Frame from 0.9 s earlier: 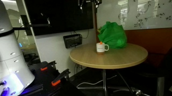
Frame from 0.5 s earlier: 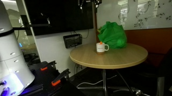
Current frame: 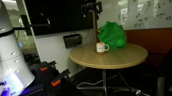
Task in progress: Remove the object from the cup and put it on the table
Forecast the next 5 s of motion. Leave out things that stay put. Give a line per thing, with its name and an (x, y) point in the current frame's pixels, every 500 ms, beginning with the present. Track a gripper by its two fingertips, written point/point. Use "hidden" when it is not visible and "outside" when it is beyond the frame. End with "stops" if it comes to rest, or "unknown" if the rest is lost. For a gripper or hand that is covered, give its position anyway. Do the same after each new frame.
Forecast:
orange marker: (101, 47) (101, 47) (101, 47) (101, 47) (101, 47) (101, 47) (101, 47) (101, 47) (101, 47) (99, 43) (95, 36)
gripper: (98, 20)/(87, 20) (101, 33)/(92, 34) (103, 34)/(94, 35) (102, 36)/(94, 36) (102, 41)/(97, 41) (103, 43)/(99, 43) (102, 44)/(99, 44) (102, 46)/(99, 46) (102, 45)/(100, 45) (103, 41)/(101, 41) (96, 35)/(95, 36)

